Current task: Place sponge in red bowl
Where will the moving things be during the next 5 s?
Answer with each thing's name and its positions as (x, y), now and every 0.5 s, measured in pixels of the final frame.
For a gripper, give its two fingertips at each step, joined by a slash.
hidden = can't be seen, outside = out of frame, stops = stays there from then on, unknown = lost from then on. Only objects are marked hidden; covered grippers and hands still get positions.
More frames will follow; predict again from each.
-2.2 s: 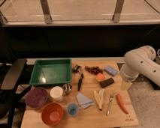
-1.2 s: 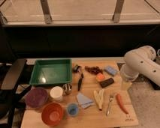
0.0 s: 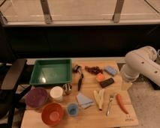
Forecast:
robot's right gripper: (124, 92)/(120, 77) (134, 84)/(126, 68) (131, 74)/(122, 61) (128, 73)/(119, 61) (127, 73)/(118, 61) (123, 75)/(114, 64) (120, 78)/(111, 68) (118, 77)/(110, 67) (119, 77)/(111, 67) (117, 77)/(110, 66) (116, 76)/(108, 67)

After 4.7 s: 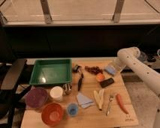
blue sponge: (111, 71) (111, 71) (111, 71) (110, 71) (110, 70) (109, 68) (105, 66) (97, 69) (91, 72) (90, 72) (84, 78)
robot's right gripper: (116, 76)/(108, 66) (116, 76)/(108, 67) (117, 78)/(109, 69) (115, 77)/(110, 71) (112, 74)/(112, 73) (114, 71)/(113, 70) (111, 69)/(110, 68) (101, 72)/(100, 71) (97, 76)/(96, 75) (97, 76)/(96, 75) (92, 80)/(91, 79)

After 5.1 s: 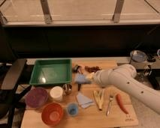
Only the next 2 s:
blue sponge: (82, 79) (68, 94) (60, 106) (58, 108) (57, 108)
robot's right gripper: (91, 82)/(90, 81) (78, 95)/(77, 95) (68, 108)/(67, 107) (68, 107)/(67, 107) (66, 107)/(65, 107)

